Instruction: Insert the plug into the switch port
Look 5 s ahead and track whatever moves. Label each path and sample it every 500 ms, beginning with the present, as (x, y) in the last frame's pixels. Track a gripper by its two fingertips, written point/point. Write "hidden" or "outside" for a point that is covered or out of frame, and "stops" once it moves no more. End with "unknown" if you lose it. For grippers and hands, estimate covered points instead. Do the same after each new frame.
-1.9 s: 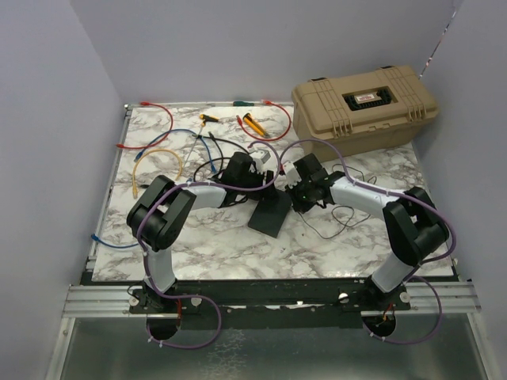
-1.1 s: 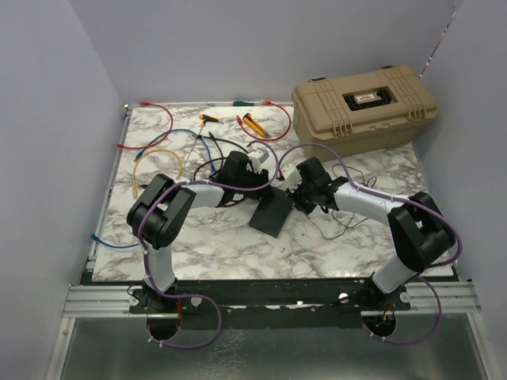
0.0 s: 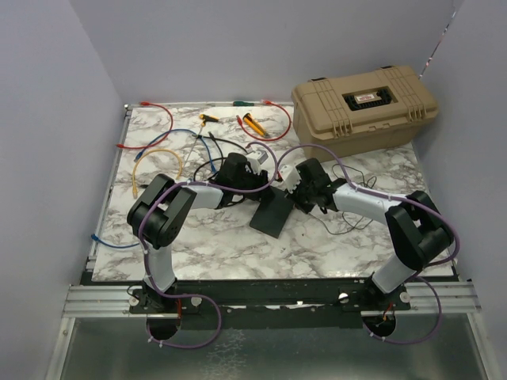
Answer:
black network switch: (273, 212) (273, 213) (274, 213) (275, 214) (275, 214) (269, 213) (259, 214) (254, 215) stops
left gripper: (273, 189)/(261, 196) (276, 189)/(263, 200) (280, 189)/(264, 204) (288, 196)/(269, 214) (298, 210)/(277, 229) (298, 215)/(273, 236) (284, 213)/(258, 236) (268, 204)/(244, 214) (269, 202)/(250, 208) (281, 209)/(270, 222) (286, 210)/(280, 217)
right gripper: (292, 199)/(299, 208) (297, 195)/(303, 210) (301, 192)/(306, 212) (306, 191)/(310, 213) (310, 191)/(313, 214) (311, 193)/(313, 216) (306, 200)/(309, 222) (303, 209)/(307, 224) (300, 214)/(303, 223) (295, 217)/(297, 222) (292, 216)/(294, 220)

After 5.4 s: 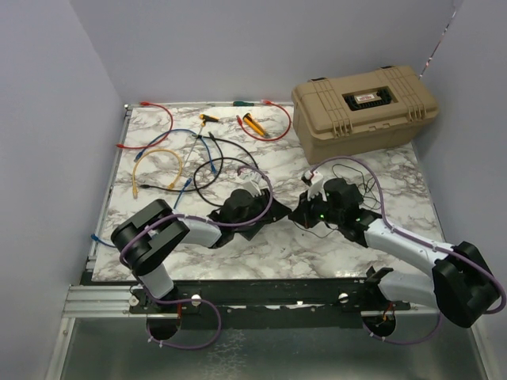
left gripper: (291, 211)/(288, 213) (288, 216)/(286, 219) (285, 217)/(283, 219) (284, 215)/(282, 218) (284, 213)/(282, 216) (283, 208)/(277, 212) (280, 192)/(258, 198) (266, 194)/(246, 202) stops

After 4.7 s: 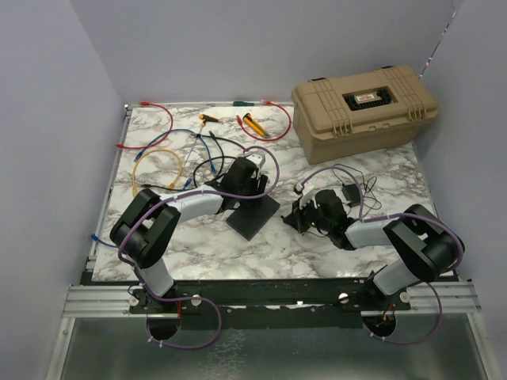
right gripper: (284, 218)/(285, 221) (282, 217)/(285, 220) (281, 215)/(283, 219) (280, 215)/(282, 219) (280, 217)/(282, 220) (279, 216)/(281, 219) (278, 215)/(281, 219) (278, 215)/(280, 218) (278, 214)/(280, 217) (278, 214)/(280, 217) (279, 208)/(287, 218)

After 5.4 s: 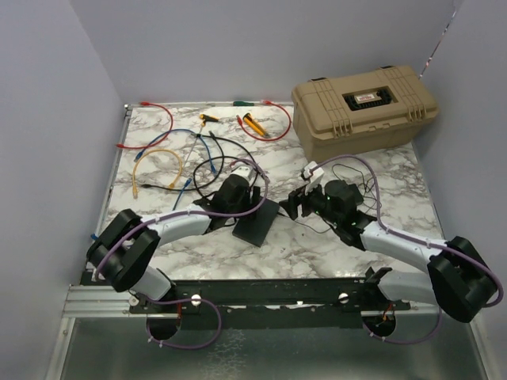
black network switch: (256, 221) (267, 220) (284, 220) (316, 218) (322, 218) stops
black power adapter with cord and plug: (338, 197) (341, 195) (345, 193) (351, 187) stops
blue ethernet cable: (146, 221) (146, 221) (146, 221) (146, 221) (146, 221) (146, 221) (146, 221) (146, 221) (146, 221) (152, 214) (172, 209)
left gripper: (259, 199)/(243, 211) (265, 203)/(256, 222) (276, 206)/(275, 232) (303, 206)/(312, 229) (283, 190)/(288, 211) (248, 172)/(239, 190) (207, 172)/(169, 175) (193, 190)/(177, 191) (189, 194)/(182, 194) (194, 190)/(189, 192) (212, 189)/(208, 191)
right gripper: (280, 203)/(293, 218) (290, 198)/(300, 216) (302, 192)/(308, 213) (322, 187)/(323, 209) (327, 188)/(326, 209) (328, 190)/(327, 211) (327, 195)/(324, 214) (324, 197)/(323, 216) (323, 198)/(322, 217) (320, 198)/(320, 218) (310, 200)/(315, 220)

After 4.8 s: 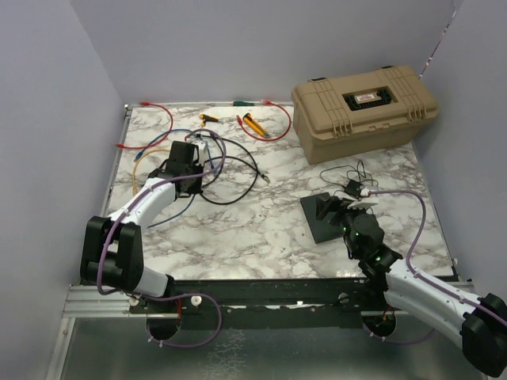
blue ethernet cable: (158, 209) (193, 207) (212, 210) (219, 214) (221, 215) (223, 215) (225, 212) (230, 204) (234, 201) stops
left gripper: (198, 188)/(193, 190) (235, 189)/(231, 193) (256, 197)/(253, 201) (262, 209)/(259, 213) (263, 212)/(261, 216) (263, 209)/(260, 220) (260, 203)/(262, 222) (254, 195)/(270, 217) (261, 192)/(276, 211) (274, 195)/(282, 208) (276, 197)/(282, 207)
right gripper: (318, 199)/(318, 219) (302, 192)/(297, 215) (290, 185)/(275, 213) (277, 194)/(270, 217) (271, 205)/(270, 215) (267, 211)/(269, 215) (270, 207)/(271, 211) (278, 197)/(278, 201) (282, 199)/(282, 202) stops

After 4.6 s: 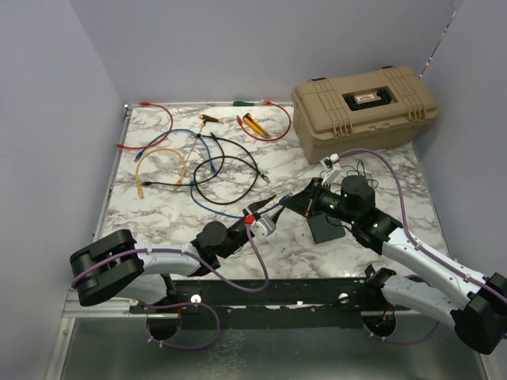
blue ethernet cable: (235, 202) (236, 202) (236, 203) (236, 204) (235, 205) (239, 204) (241, 206) (242, 208) (243, 207) (241, 208) (238, 216)
left gripper: (276, 196)/(283, 207) (276, 197)/(282, 207) (276, 199)/(281, 206) (276, 203)/(278, 206) (275, 207)/(277, 211) (290, 215)/(290, 219) (290, 220)/(290, 224) (289, 224)/(289, 228) (288, 227)/(288, 231) stops
right gripper: (283, 200)/(284, 203) (283, 201)/(284, 204) (283, 201)/(284, 205) (286, 202)/(284, 208) (302, 202)/(291, 219) (305, 211)/(294, 237) (301, 215)/(293, 236) (298, 219)/(292, 235) (295, 226)/(293, 232) stops

